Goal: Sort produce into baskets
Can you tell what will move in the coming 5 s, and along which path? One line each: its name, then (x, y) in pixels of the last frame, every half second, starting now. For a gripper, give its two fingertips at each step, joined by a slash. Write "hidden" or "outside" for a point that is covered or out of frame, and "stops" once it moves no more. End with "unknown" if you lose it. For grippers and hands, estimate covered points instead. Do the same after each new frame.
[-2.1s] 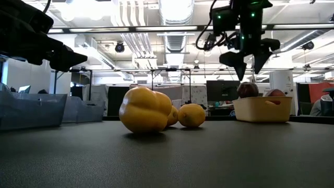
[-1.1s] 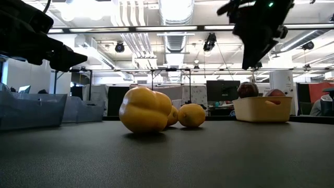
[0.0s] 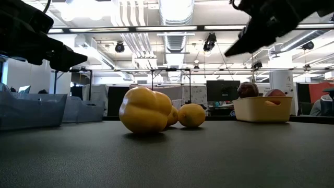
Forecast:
yellow bell pepper: (145, 110) (145, 110) (145, 110) (145, 110) (145, 110) (145, 110) (145, 110) (145, 110) (147, 110) (151, 110) (160, 109)
left gripper: (87, 58)/(86, 60) (87, 58)/(86, 60) (71, 19)/(89, 35) (64, 2)/(85, 6) (106, 10)/(122, 29) (143, 49)/(150, 63) (148, 62)/(155, 76) (149, 79)/(159, 90) (144, 93)/(159, 100) (140, 96)/(159, 102) (149, 96)/(165, 102)
right gripper: (224, 54)/(226, 56) (221, 59)/(223, 61) (232, 49)/(234, 51) (241, 30)/(242, 33) (240, 11)/(239, 17) (237, 10)/(235, 16) (237, 4)/(235, 11) stops

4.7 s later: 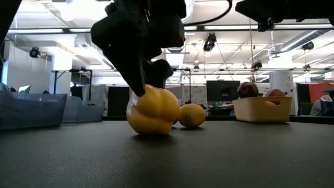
yellow bell pepper: (152, 110) (164, 109) (161, 105) (157, 101) (153, 97) (59, 71) (37, 76) (31, 89) (33, 87) (30, 83) (30, 89)
left gripper: (141, 96)/(160, 102) (154, 97)/(169, 101) (155, 103)/(167, 105) (155, 110)/(165, 108) (155, 116)/(163, 111) (66, 88)/(70, 86) (41, 96)/(45, 93) (32, 112)/(38, 107) (30, 99)/(39, 96) (27, 93)/(36, 91) (25, 101)/(34, 98)
right gripper: (237, 3)/(235, 9) (237, 3)/(235, 9) (237, 3)/(235, 10) (237, 4)/(235, 10) (237, 4)/(235, 10) (237, 4)/(235, 10) (236, 2)/(234, 6) (234, 0)/(232, 0) outside outside outside

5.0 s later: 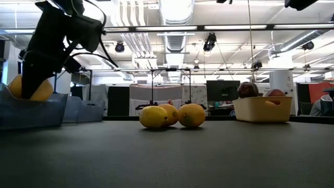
yellow bell pepper: (30, 89) (30, 96) (30, 97) (27, 101) (25, 104) (22, 108) stops
left gripper: (25, 101)/(34, 98) (22, 107)/(32, 103) (21, 108)/(31, 104) outside outside outside outside outside outside outside (12, 71)/(2, 70)

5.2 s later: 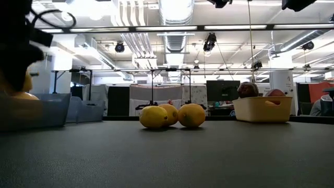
yellow bell pepper: (22, 108) (30, 108) (37, 109) stops
yellow bell pepper: (10, 78) (9, 92) (6, 99) (4, 102) (2, 105) stops
left gripper: (18, 92)/(3, 90) (19, 102)/(2, 101) (12, 105)/(0, 104) (10, 106)/(0, 105) (9, 107)/(0, 105) (14, 101)/(0, 100) outside outside outside outside outside

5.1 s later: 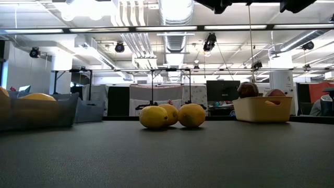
left gripper: outside outside outside outside outside (85, 109)/(74, 106) (92, 112)/(78, 108) (107, 98)/(94, 96) (124, 110)/(118, 106) (141, 121)/(141, 115) (155, 126)/(156, 120)

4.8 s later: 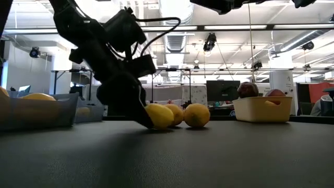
bright yellow lemon: (158, 116) (150, 113) (131, 106) (104, 97) (88, 92) (88, 103) (87, 113) stops
left gripper: (152, 128)/(156, 121) (159, 123)/(156, 117) (144, 115)/(135, 111) (114, 107)/(101, 103) (96, 102)/(81, 99) (97, 100)/(84, 96) (122, 87)/(111, 87) (160, 79)/(147, 87) (175, 91)/(155, 99) (183, 104)/(159, 108) (182, 116)/(157, 117)

